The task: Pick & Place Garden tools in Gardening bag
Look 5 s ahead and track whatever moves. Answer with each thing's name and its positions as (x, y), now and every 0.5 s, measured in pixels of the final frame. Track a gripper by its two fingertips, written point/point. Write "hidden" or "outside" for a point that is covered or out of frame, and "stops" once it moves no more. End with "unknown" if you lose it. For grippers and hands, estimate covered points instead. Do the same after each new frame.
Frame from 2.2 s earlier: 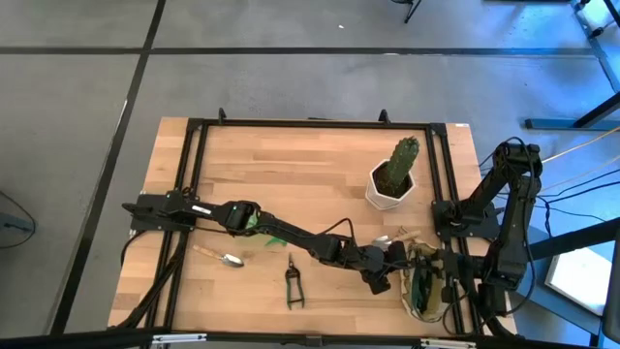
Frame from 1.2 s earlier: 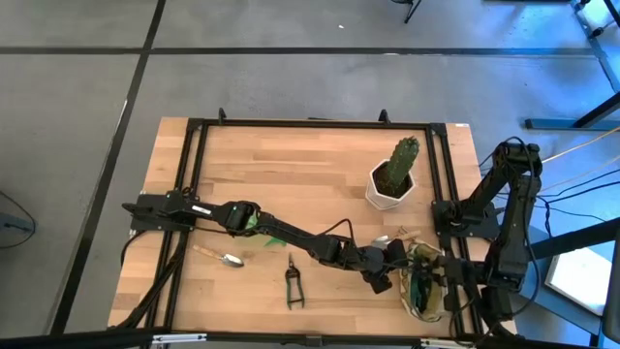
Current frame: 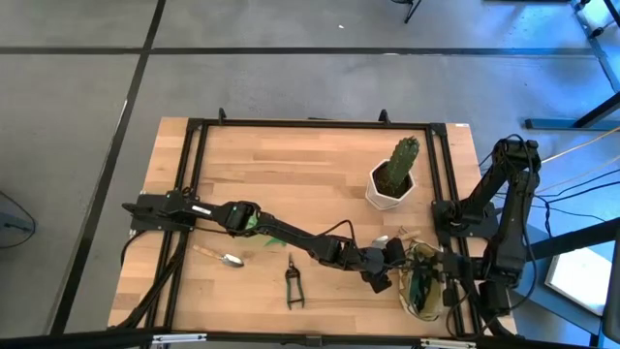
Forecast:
robot's left gripper: (405, 261)/(405, 261) (405, 261)/(405, 261) (406, 261)/(406, 261) (404, 260)/(404, 260) (407, 261)/(407, 261) (406, 259)/(406, 259) (406, 258)/(406, 258) (407, 258)/(407, 258) (403, 253)/(403, 253) (400, 248)/(400, 248) (401, 253)/(401, 253)

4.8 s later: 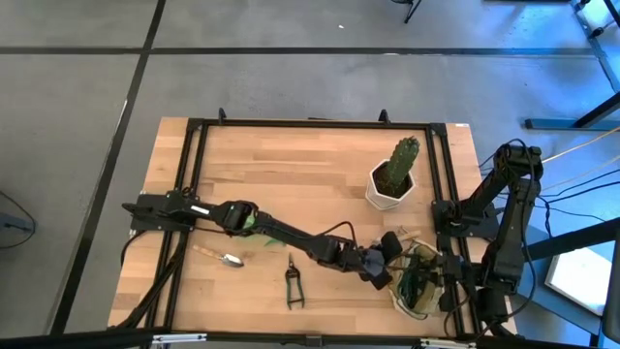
robot's left gripper: (400, 254)/(400, 254) (401, 254)/(401, 254) (401, 254)/(401, 254) (404, 249)/(400, 253) (390, 229)/(386, 236) (372, 262)/(367, 267) (360, 290)/(352, 291) (398, 297)/(391, 300) (403, 297)/(395, 302) (402, 303)/(391, 310) (400, 305)/(389, 312)
robot's right gripper: (409, 269)/(409, 267) (404, 266)/(404, 264) (405, 267)/(405, 265) (405, 268)/(405, 267) (405, 276)/(405, 274) (404, 304)/(404, 302) (416, 326)/(415, 324) (420, 337)/(418, 335) (409, 336)/(407, 334) (393, 325)/(392, 323) (393, 323)/(391, 320)

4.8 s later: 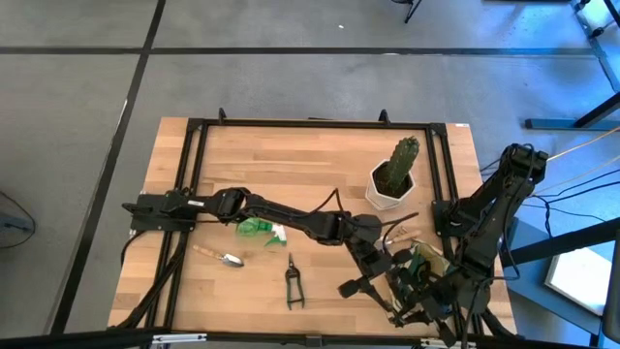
robot's right gripper: (393, 324)/(392, 322) (391, 320)/(390, 318) (392, 322)/(390, 320) (390, 319)/(389, 317) (390, 319)/(389, 317) (385, 314)/(381, 302) (395, 324)/(384, 300) (419, 309)/(411, 284) (419, 299)/(414, 276) (411, 293)/(407, 271) (402, 288)/(401, 268)

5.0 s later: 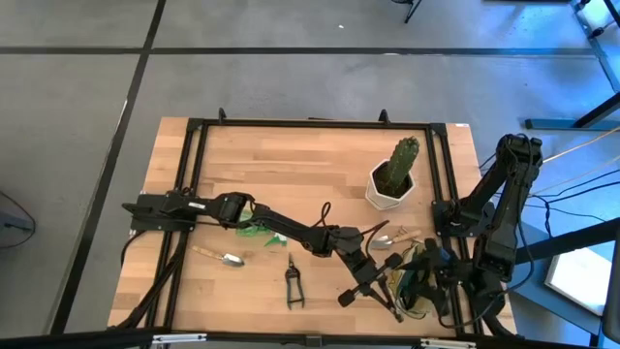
robot's left gripper: (394, 310)/(393, 311) (406, 304)/(406, 305) (408, 309)/(407, 309) (409, 310)/(408, 310) (409, 307)/(408, 308) (407, 306)/(407, 307) (406, 309)/(406, 310) (408, 303)/(407, 303) (413, 299)/(413, 300) (409, 306)/(408, 307) (411, 308)/(411, 308)

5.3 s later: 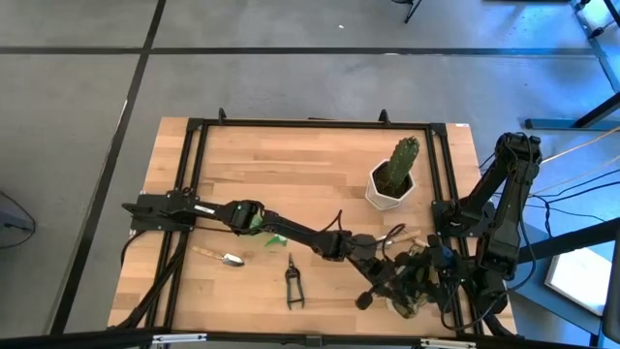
robot's left gripper: (407, 308)/(406, 309) (406, 311)/(406, 312) (402, 318)/(402, 319) (404, 316)/(404, 317) (403, 320)/(403, 320) (403, 319)/(403, 319) (401, 320)/(401, 321) (404, 317)/(403, 317) stops
robot's right gripper: (404, 284)/(403, 264) (403, 286)/(402, 266) (410, 311)/(403, 289) (418, 333)/(408, 314) (422, 338)/(409, 319) (409, 312)/(409, 296) (405, 317)/(405, 301) (405, 314)/(405, 305) (406, 309)/(406, 309) (408, 301)/(408, 301) (411, 298)/(411, 298)

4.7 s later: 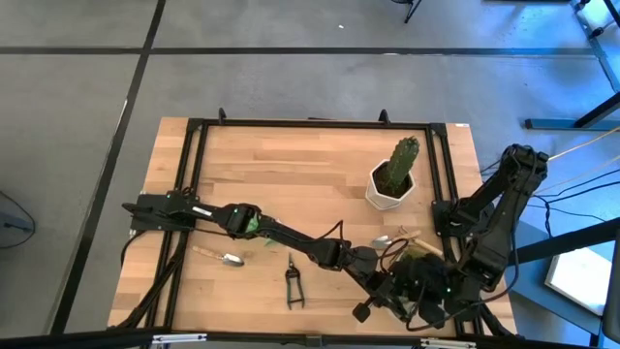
robot's left gripper: (403, 317)/(403, 318) (405, 309)/(405, 309) (407, 305)/(407, 306) (406, 309)/(405, 311) (403, 304)/(400, 313) (407, 294)/(403, 305) (411, 304)/(405, 314) (414, 304)/(408, 314) (413, 303)/(408, 314) (414, 303)/(409, 313) (410, 306)/(409, 308)

